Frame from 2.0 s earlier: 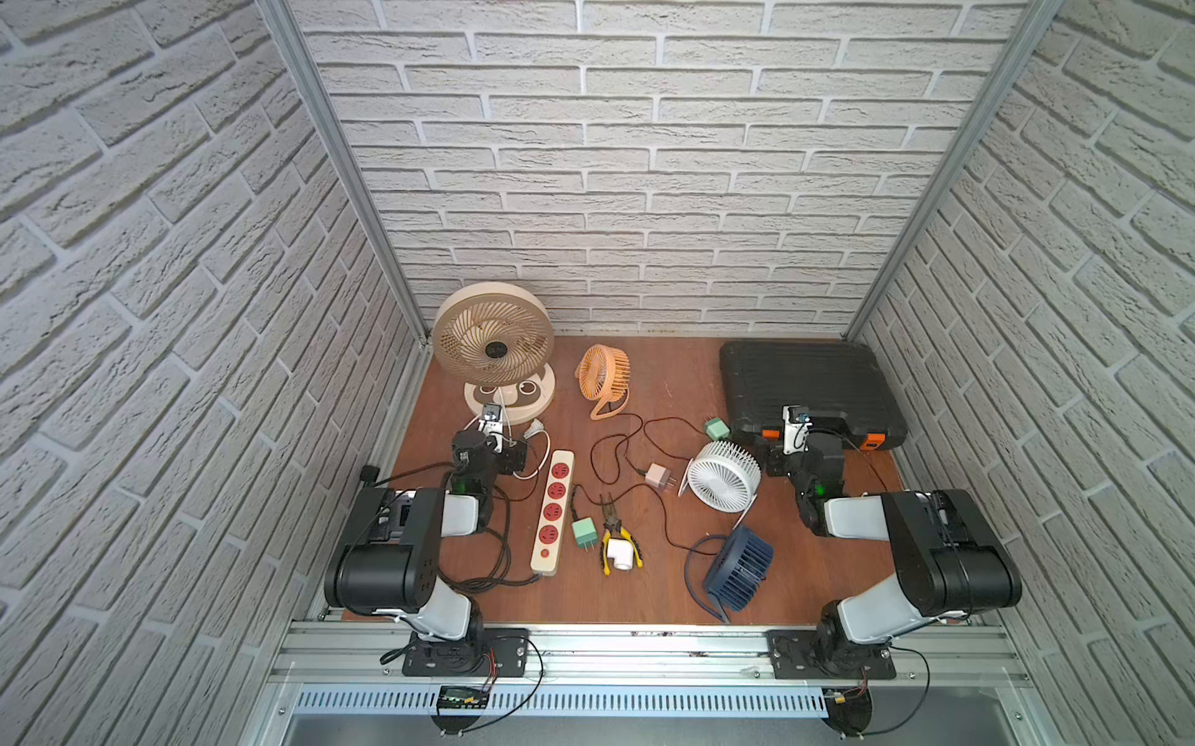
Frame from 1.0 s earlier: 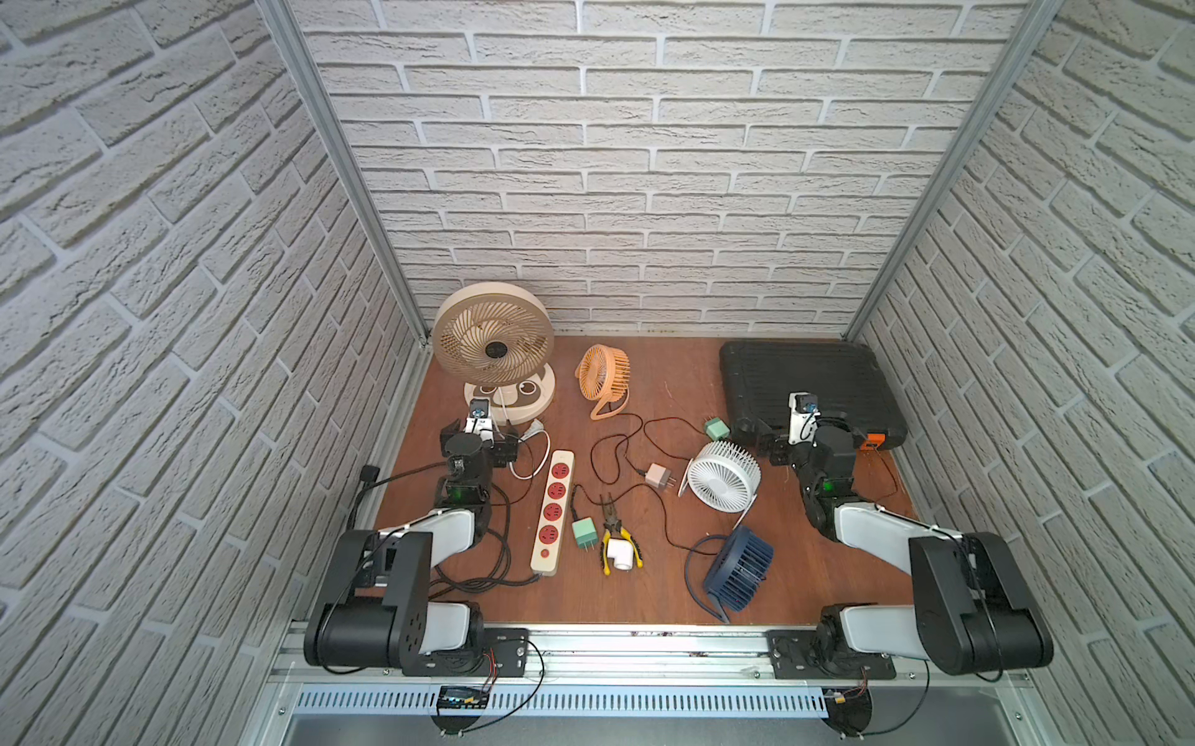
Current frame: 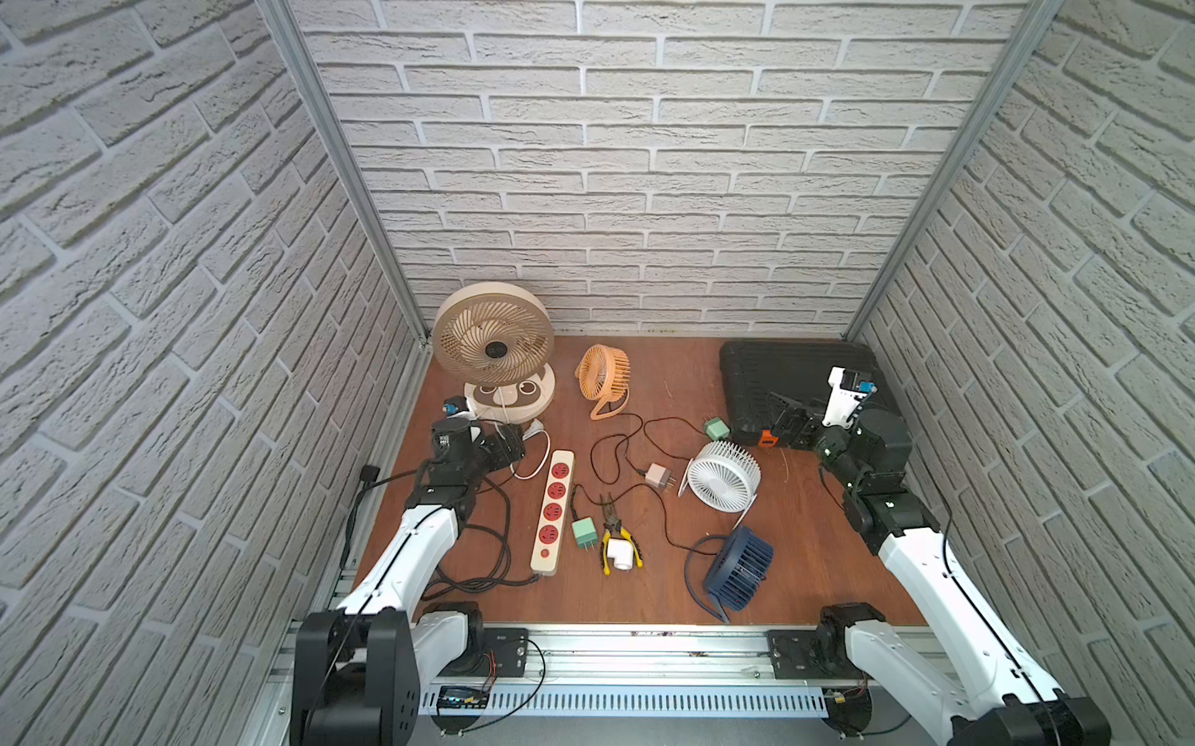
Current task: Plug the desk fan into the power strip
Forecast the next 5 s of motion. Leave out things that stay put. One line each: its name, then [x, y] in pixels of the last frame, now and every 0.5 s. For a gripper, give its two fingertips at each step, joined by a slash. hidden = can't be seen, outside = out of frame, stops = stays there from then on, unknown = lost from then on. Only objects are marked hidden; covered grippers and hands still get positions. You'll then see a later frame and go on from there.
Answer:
left gripper: [480, 429]/[521, 435] [497, 432]/[526, 441] [509, 437]/[534, 439] [513, 438]/[537, 438] [518, 436]/[541, 437] [521, 436]/[542, 438] [524, 435]/[544, 437] [526, 437]/[545, 438] [528, 438]/[545, 438] [530, 437]/[545, 438] [538, 435]/[551, 436]
right gripper: [771, 394]/[790, 421] [760, 395]/[770, 426] [758, 395]/[766, 427] [754, 396]/[761, 427] [752, 397]/[755, 427] [748, 397]/[752, 427] [743, 397]/[747, 428] [722, 401]/[729, 431] [708, 404]/[718, 434] [706, 405]/[715, 435] [693, 410]/[708, 438]

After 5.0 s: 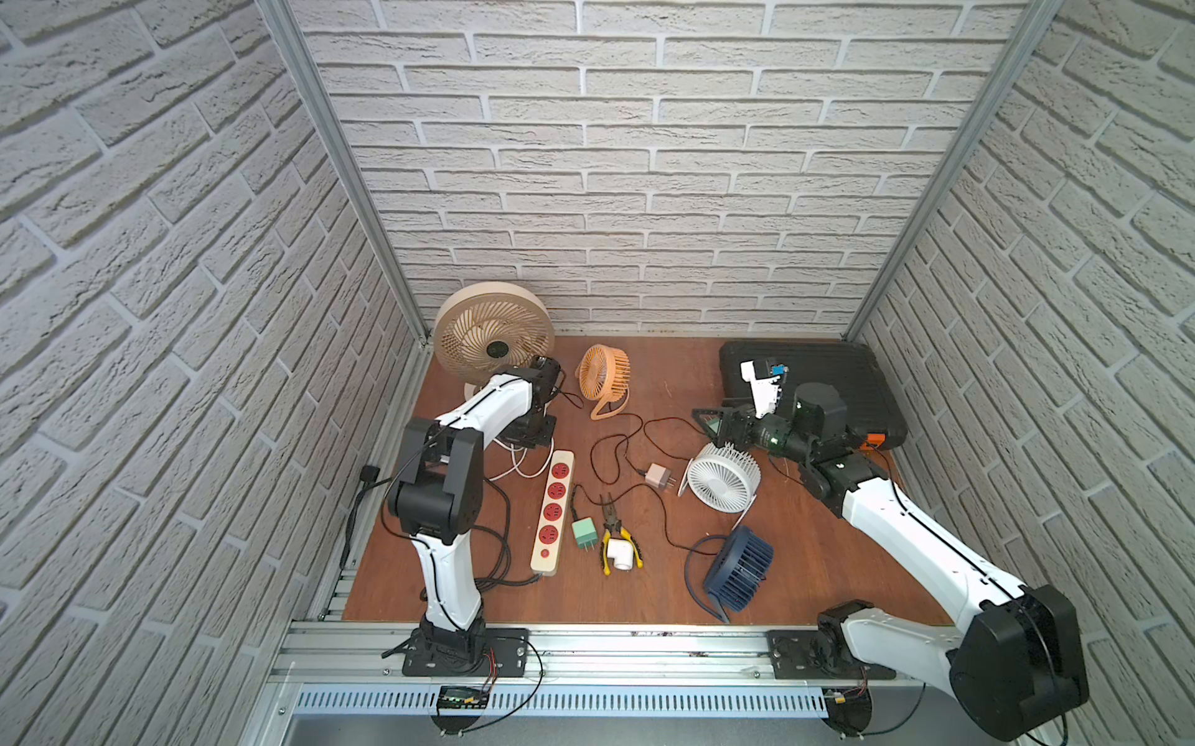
left gripper: [538, 435]/[551, 436] [548, 416]/[557, 421] [551, 415]/[559, 420] [552, 417]/[560, 423] [553, 418]/[560, 423] [553, 418]/[560, 423] [548, 421]/[556, 426] [543, 421]/[551, 427] stops
right gripper: [693, 410]/[708, 438] [636, 437]/[660, 468] [589, 425]/[591, 459] [563, 424]/[570, 449] [555, 425]/[563, 449] [558, 418]/[565, 442] [554, 414]/[560, 437] [549, 415]/[555, 434] stops

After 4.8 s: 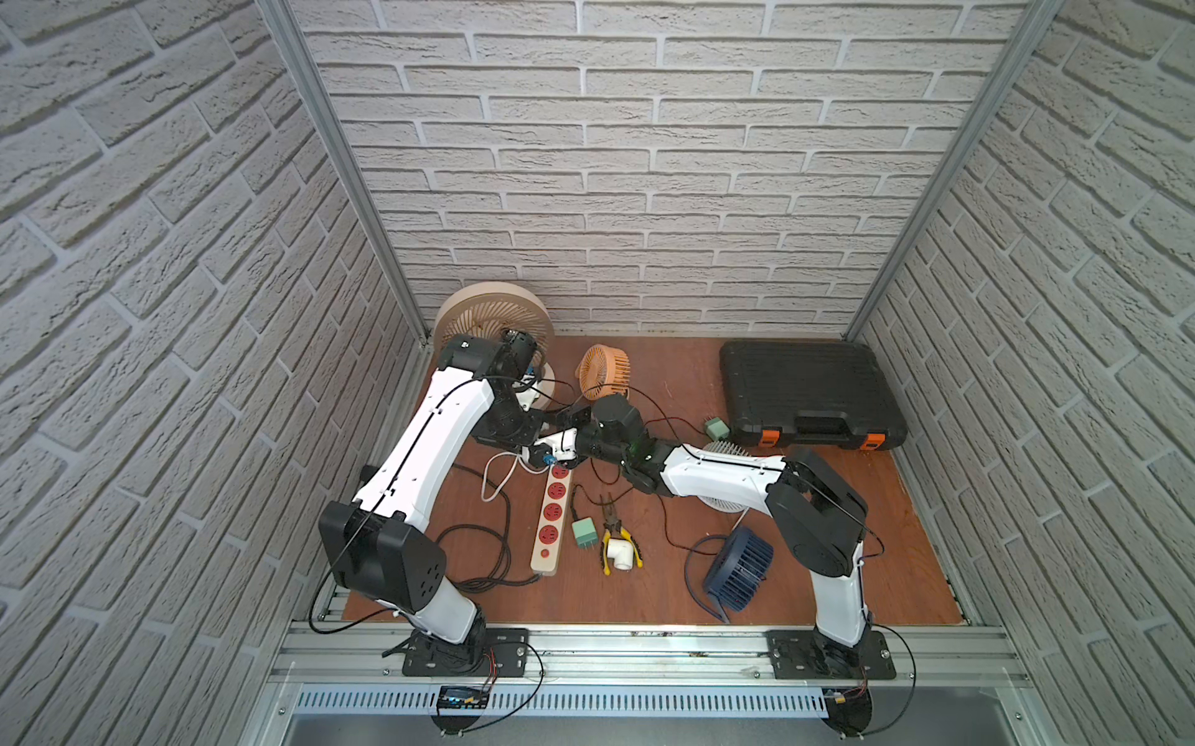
cream power strip with red sockets: [553, 511] [553, 511] [553, 511] [553, 511] [553, 511] [554, 509] [559, 501] [565, 493] [568, 487] [563, 486] [559, 484]
left gripper: [536, 421]/[545, 427] [540, 418]/[551, 431] [540, 401]/[541, 435] [540, 448]/[555, 472] [540, 496]/[569, 509] [540, 532]/[580, 537] [543, 522]/[578, 530] [545, 513]/[577, 523] [545, 506]/[573, 518] [535, 508]/[563, 523] [521, 507]/[547, 525]
right gripper: [543, 418]/[547, 427] [553, 423]/[556, 431] [566, 416]/[570, 423] [569, 414]/[572, 421] [572, 412]/[575, 419] [576, 410]/[578, 417] [581, 408]/[583, 416] [586, 406]/[588, 414] [590, 406]/[591, 413] [588, 411]/[589, 418] [581, 416]/[583, 423]

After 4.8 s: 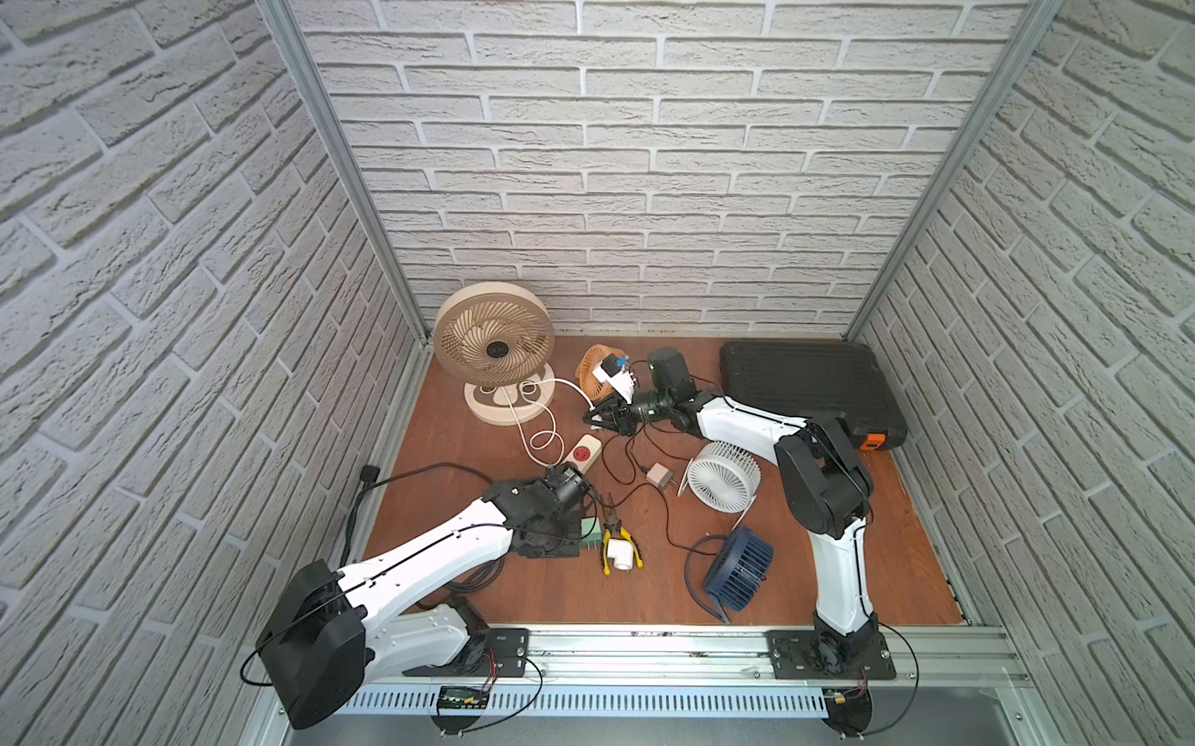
white fan plug: [596, 414] [583, 419] [570, 423] hidden hidden hidden hidden [588, 448] hidden hidden hidden
left gripper: [528, 509]/[556, 526] [509, 504]/[533, 523] [489, 500]/[510, 520] [535, 471]/[549, 495] [572, 444]/[581, 471] [577, 430]/[581, 452] [577, 430]/[581, 448] [580, 444]/[583, 454] [578, 460]/[585, 466] stops
right gripper: [586, 414]/[588, 421] [573, 419]/[575, 426] [560, 423]/[562, 431] [564, 434]/[567, 441] [568, 441]/[572, 449] [571, 434]/[577, 449] [570, 420]/[583, 445] [580, 401]/[601, 426] [591, 373]/[616, 392] [603, 342]/[635, 364] [623, 341]/[651, 363]

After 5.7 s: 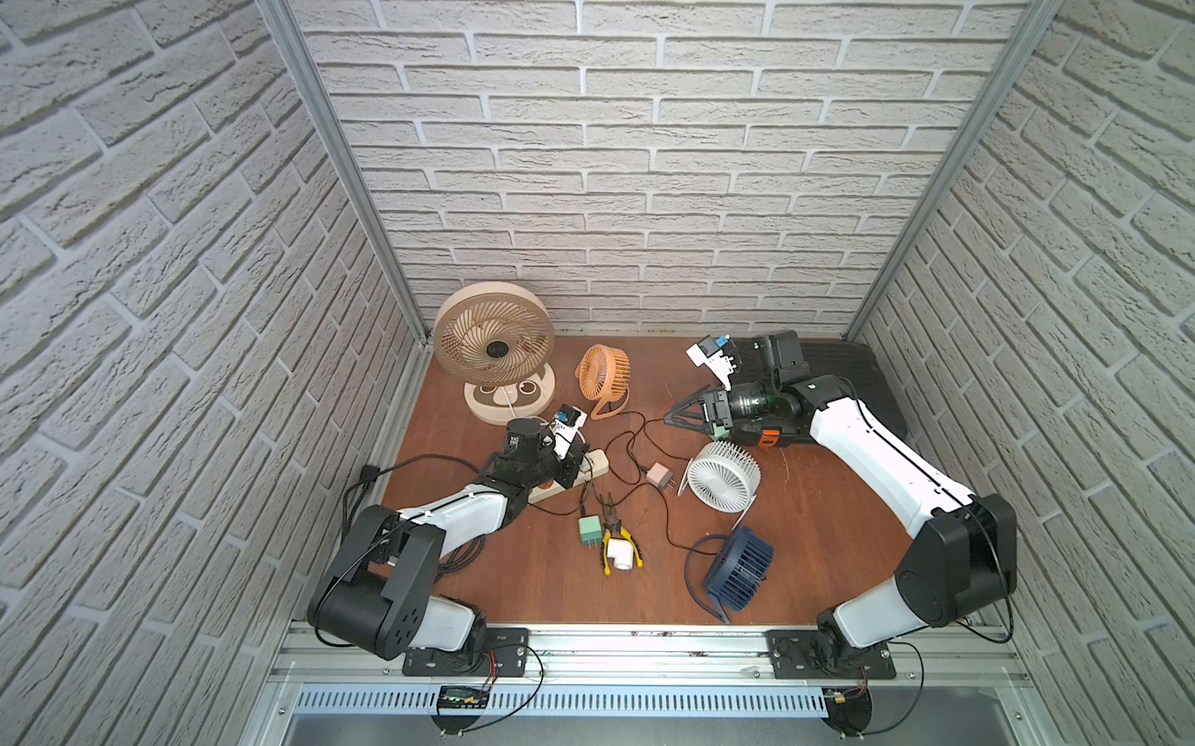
right gripper: [668, 407]/[667, 421] [670, 405]/[668, 421] [670, 405]/[668, 421] [672, 407]/[670, 423] [672, 409]/[670, 427] [672, 411]/[670, 431] [672, 412]/[670, 434] [671, 413]/[669, 435] [669, 415]/[668, 436] [661, 430]/[660, 446] [646, 433]/[646, 446]

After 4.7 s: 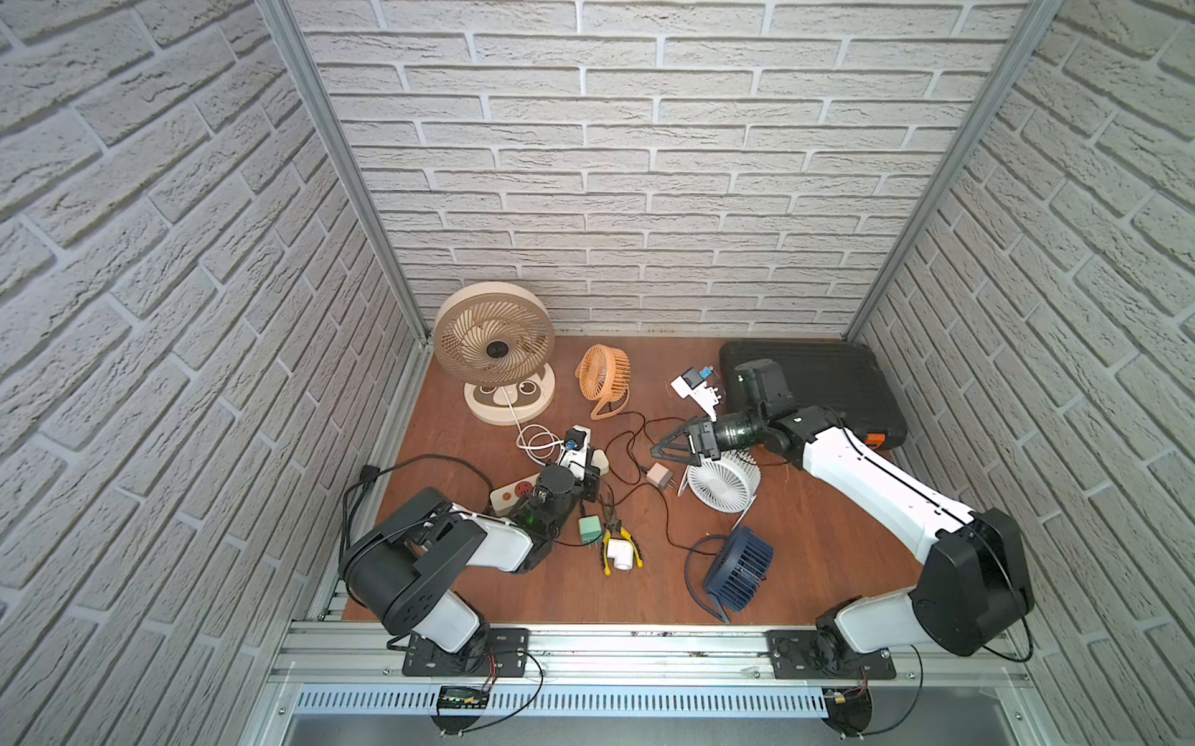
left gripper: [584, 466]/[596, 470] [583, 464]/[594, 468] [581, 464]/[594, 468] [583, 466]/[595, 470] [592, 476]/[603, 479] [598, 488]/[609, 492] [584, 485]/[594, 498] [566, 477]/[574, 503] [545, 483]/[556, 508] [525, 491]/[538, 513] [504, 500]/[521, 518]
right gripper: [655, 440]/[654, 453] [640, 429]/[640, 442] [639, 430]/[639, 442] [639, 431]/[639, 442] [642, 429]/[642, 442] [644, 429]/[645, 442] [635, 442]/[636, 458] [624, 459]/[623, 477] [609, 469]/[614, 483] [593, 477]/[607, 485] [577, 485]/[599, 487]

